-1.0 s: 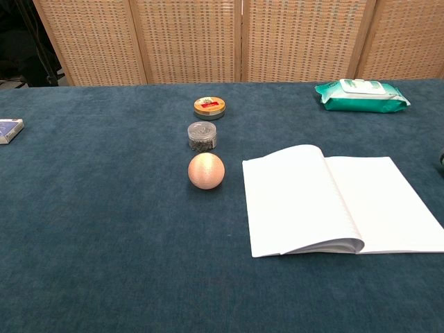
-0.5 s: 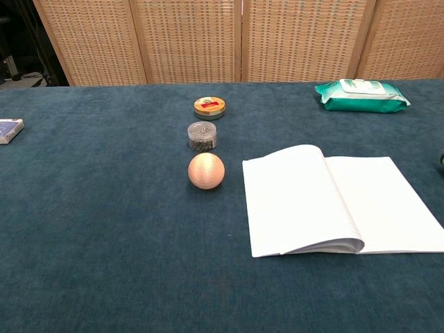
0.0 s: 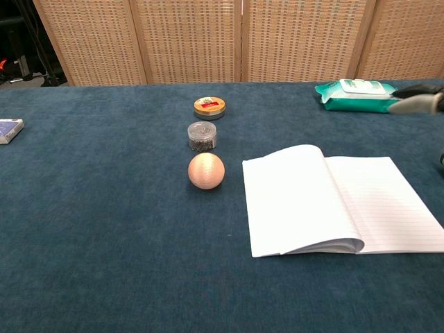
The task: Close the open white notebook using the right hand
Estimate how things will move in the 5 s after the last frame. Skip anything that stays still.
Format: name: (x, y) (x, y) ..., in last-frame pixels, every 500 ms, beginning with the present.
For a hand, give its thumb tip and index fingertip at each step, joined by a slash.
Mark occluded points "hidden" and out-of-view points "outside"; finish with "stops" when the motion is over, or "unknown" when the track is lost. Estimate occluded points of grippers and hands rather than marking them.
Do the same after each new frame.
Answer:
white notebook with yellow stripe: (336, 204) (336, 204) (336, 203) (336, 203) (336, 203) (336, 203) (335, 188) (345, 179) (370, 164) (386, 152) (395, 166)
right robot hand: (443, 187)/(389, 109) (355, 244)/(286, 169) (325, 253)/(256, 183) (319, 255)/(250, 189) (315, 259)/(248, 194) (313, 257)/(248, 192) (300, 216)/(254, 181) (309, 199)/(265, 163) (342, 170)/(310, 123) (399, 165)/(386, 121) (409, 191)/(409, 134)

